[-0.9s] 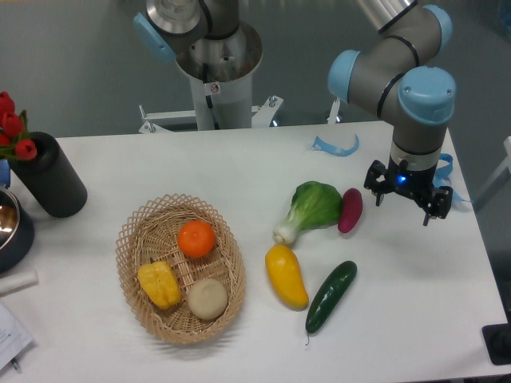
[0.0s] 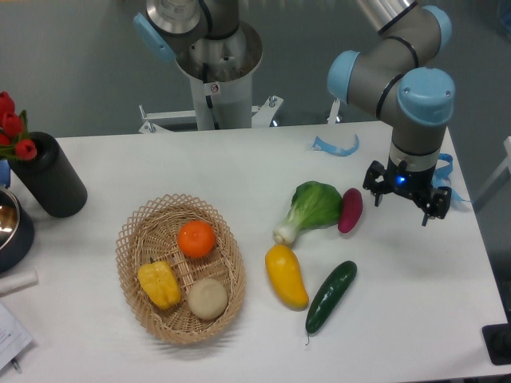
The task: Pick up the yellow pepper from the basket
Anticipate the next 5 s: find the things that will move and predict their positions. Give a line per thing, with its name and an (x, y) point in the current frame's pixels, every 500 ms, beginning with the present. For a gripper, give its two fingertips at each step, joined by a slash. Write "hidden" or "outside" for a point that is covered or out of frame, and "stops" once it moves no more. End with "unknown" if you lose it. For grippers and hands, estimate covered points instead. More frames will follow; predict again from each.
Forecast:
gripper: (423, 222)/(380, 204) (420, 221)/(375, 206) (397, 228)/(352, 214) (330, 245)/(285, 233) (254, 256)/(208, 247) (206, 261)/(158, 259) (186, 282)/(137, 284) (183, 283)/(137, 285) (180, 282)/(135, 285) (166, 285)/(153, 286) (172, 284)/(158, 284)

